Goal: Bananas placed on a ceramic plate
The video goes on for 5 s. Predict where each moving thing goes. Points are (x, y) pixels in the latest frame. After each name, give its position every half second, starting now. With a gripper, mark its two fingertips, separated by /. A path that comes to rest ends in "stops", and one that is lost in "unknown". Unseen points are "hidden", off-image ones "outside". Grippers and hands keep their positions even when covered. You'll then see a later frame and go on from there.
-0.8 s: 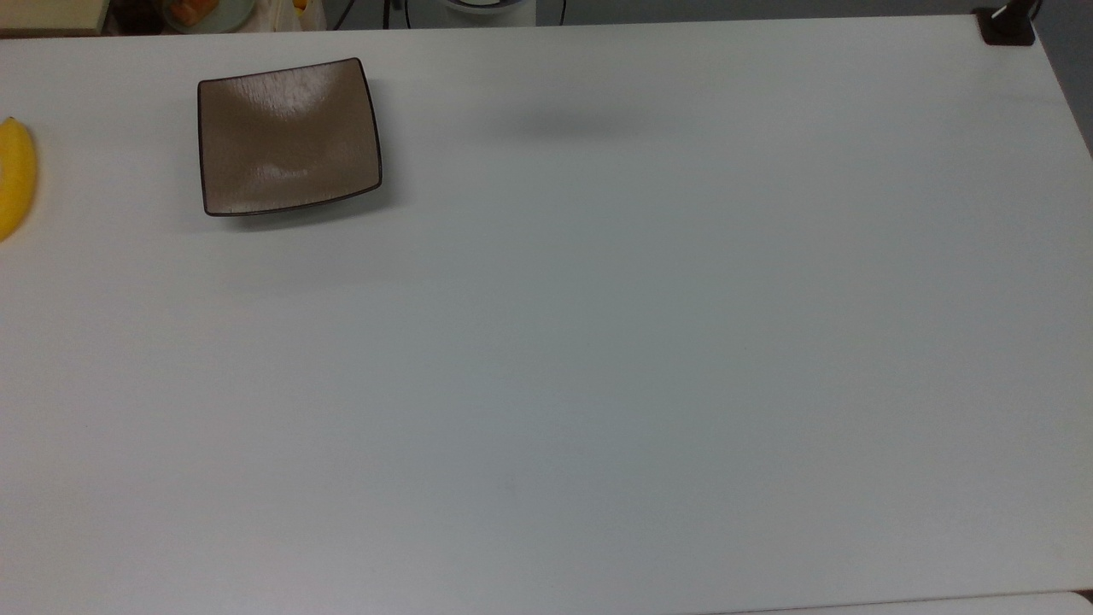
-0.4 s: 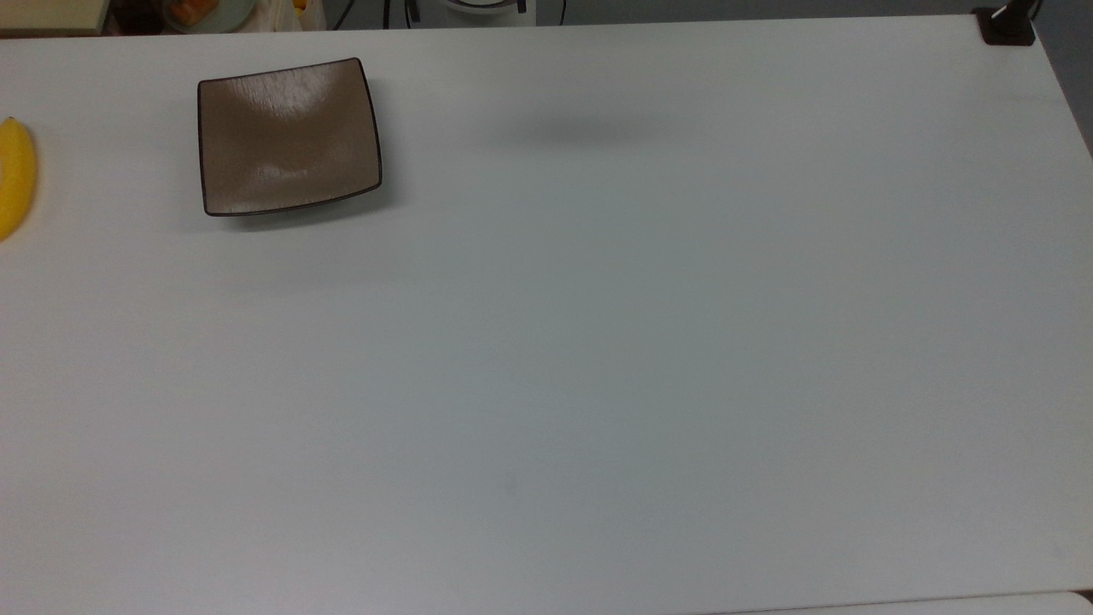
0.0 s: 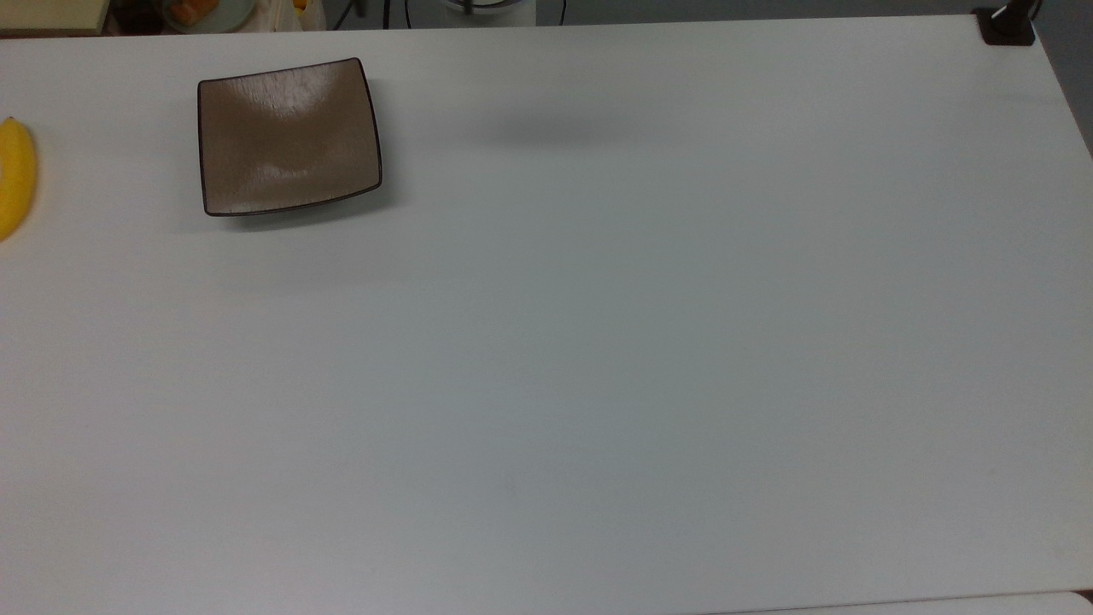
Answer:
yellow banana: (9, 188) (9, 188) (9, 188) (9, 188) (9, 188) (9, 188) (9, 188) (9, 188) (14, 188) (5, 161) (63, 91)
robot gripper: outside outside (34, 42)/(101, 70) (0, 43)/(24, 70) outside outside (0, 183)/(24, 208) (0, 190)/(37, 215) (0, 198)/(32, 212) (0, 176)/(20, 190) (46, 98)/(83, 110)

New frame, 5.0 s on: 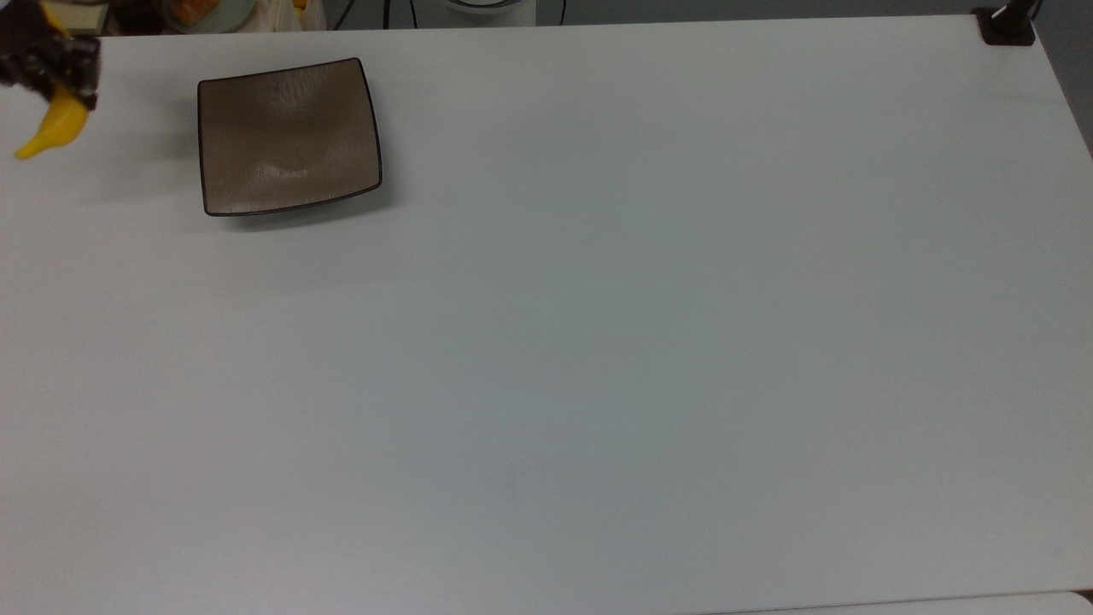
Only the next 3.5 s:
yellow banana: (65, 89) (207, 53) (270, 81) (289, 107) (291, 115) (307, 116) (304, 126) (303, 126)
robot gripper: (48, 96)/(85, 108) (195, 60)/(231, 72) (257, 94)/(292, 106) (277, 125)/(311, 138) (279, 135)/(312, 147) (266, 131)/(325, 150) (241, 95)/(323, 120) outside

